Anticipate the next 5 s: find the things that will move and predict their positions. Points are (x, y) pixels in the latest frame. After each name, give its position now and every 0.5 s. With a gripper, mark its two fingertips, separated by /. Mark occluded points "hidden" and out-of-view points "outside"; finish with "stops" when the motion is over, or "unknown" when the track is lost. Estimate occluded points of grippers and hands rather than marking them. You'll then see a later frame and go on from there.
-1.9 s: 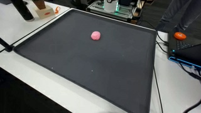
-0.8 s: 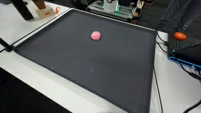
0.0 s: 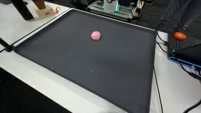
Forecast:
gripper: outside outside outside outside (95, 4)/(110, 6) (96, 14)/(110, 18) (99, 20)/(112, 24) (101, 23)/(113, 27) (95, 26)/(108, 30) (88, 28)/(100, 33) (81, 27)/(92, 32)

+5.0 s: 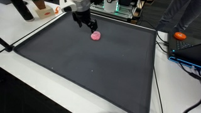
gripper: (81, 27)/(92, 32) (77, 28)/(86, 33) (79, 25)/(86, 28) (83, 22)/(90, 24) (87, 21)/(94, 21) (90, 20)/(100, 21) (91, 18)/(103, 20) (89, 11)/(103, 14) (89, 9)/(104, 12) (92, 20)/(104, 22) (93, 26)/(105, 29)

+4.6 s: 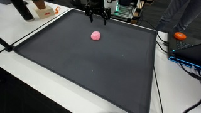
gripper: (92, 22)/(105, 24) (93, 27)/(105, 30) (92, 31)/(103, 34) (92, 34)/(99, 36) (95, 35)/(97, 36) (95, 36)/(96, 36) (93, 35)/(97, 36) (88, 30)/(98, 33) (82, 25)/(91, 29) (83, 28)/(89, 32) (84, 31)/(88, 33)

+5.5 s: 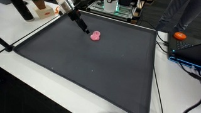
gripper: (85, 31)/(89, 33) (87, 32)/(92, 34) (89, 32)/(97, 34) (92, 31)/(103, 34) (96, 29)/(108, 31) (98, 33)/(110, 34) (98, 38)/(108, 38) (97, 40)/(107, 39) (97, 40)/(106, 38) (94, 37)/(106, 37) (89, 28)/(103, 30)

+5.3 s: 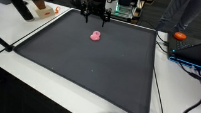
gripper: (87, 22)/(102, 26) (86, 17)/(101, 22) (89, 19)/(100, 27) (93, 22)/(100, 30) (95, 27)/(98, 35) (95, 29)/(97, 37) (95, 31)/(96, 37) (95, 34)/(95, 36) (95, 35)/(95, 35) (95, 33)/(95, 37) (94, 29)/(95, 37)

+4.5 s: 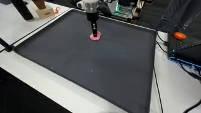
gripper: (95, 33)/(95, 37) (94, 29)/(95, 37) (90, 26)/(91, 34) (88, 27)/(88, 35) (88, 29)/(87, 37) (89, 31)/(87, 38) (89, 31)/(87, 38) (90, 31)/(89, 38) (92, 30)/(95, 37) (94, 31)/(101, 38) (91, 35)/(101, 40)

